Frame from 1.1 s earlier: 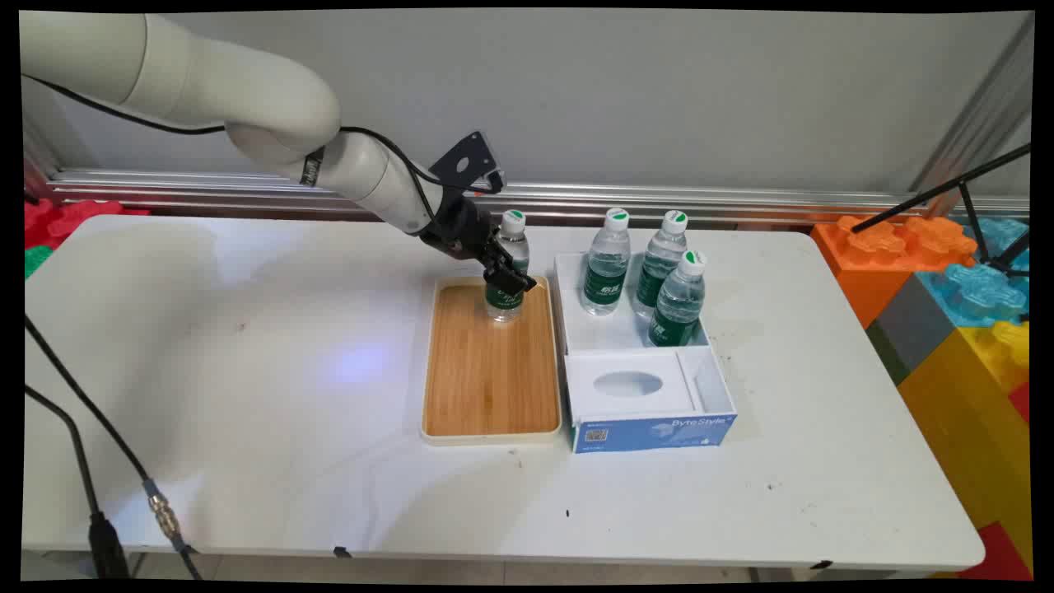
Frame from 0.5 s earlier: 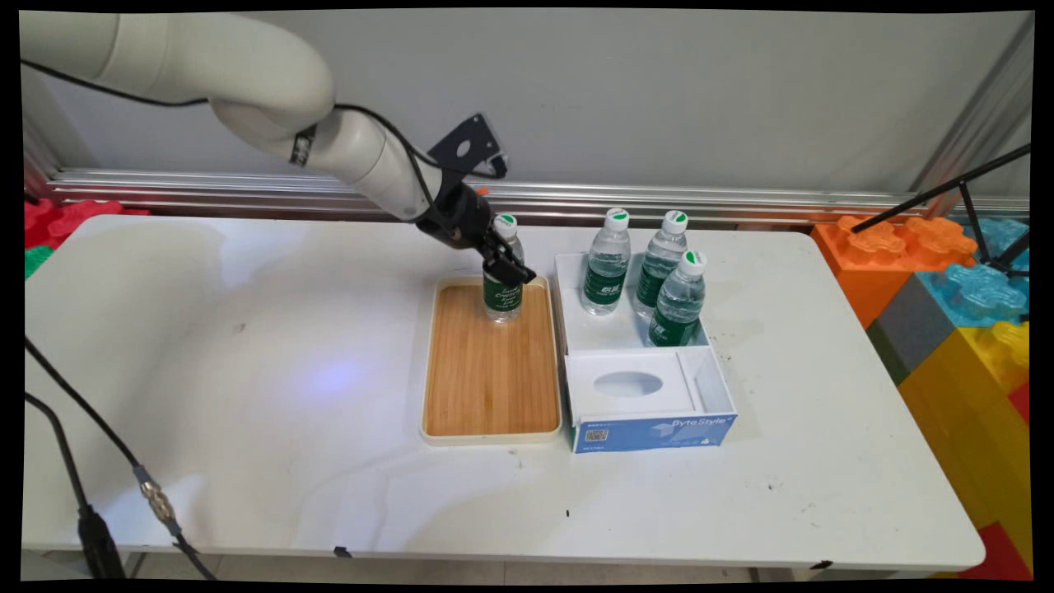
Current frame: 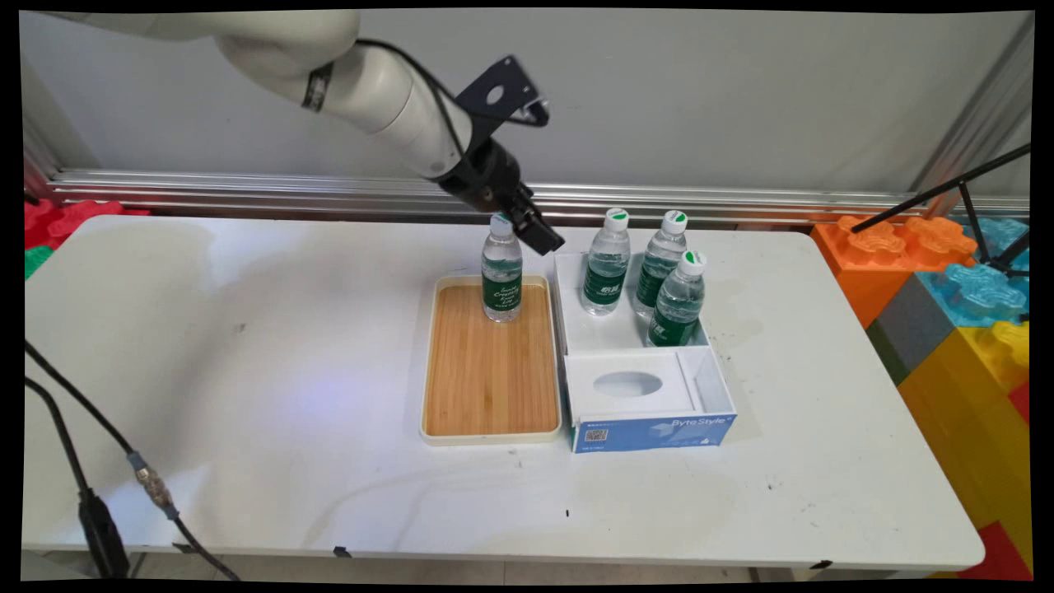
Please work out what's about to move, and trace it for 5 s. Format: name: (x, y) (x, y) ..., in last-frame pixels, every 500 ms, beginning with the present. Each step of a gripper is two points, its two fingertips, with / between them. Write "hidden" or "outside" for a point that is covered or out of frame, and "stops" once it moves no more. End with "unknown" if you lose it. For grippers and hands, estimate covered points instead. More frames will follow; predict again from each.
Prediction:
water bottle with green label: (606, 265) (606, 265) (606, 265) (606, 265) (610, 262) (614, 246) (619, 212) (574, 231) (509, 270) (455, 313) (442, 345)
robot gripper: (555, 250)/(545, 214) (587, 250)/(574, 216) (608, 264)/(595, 229) (625, 275)/(613, 243) (628, 271)/(621, 246) (634, 255)/(627, 229) (646, 221)/(636, 194) (597, 243)/(593, 210) (525, 288)/(530, 245) (464, 331)/(474, 288) (450, 366)/(459, 321)

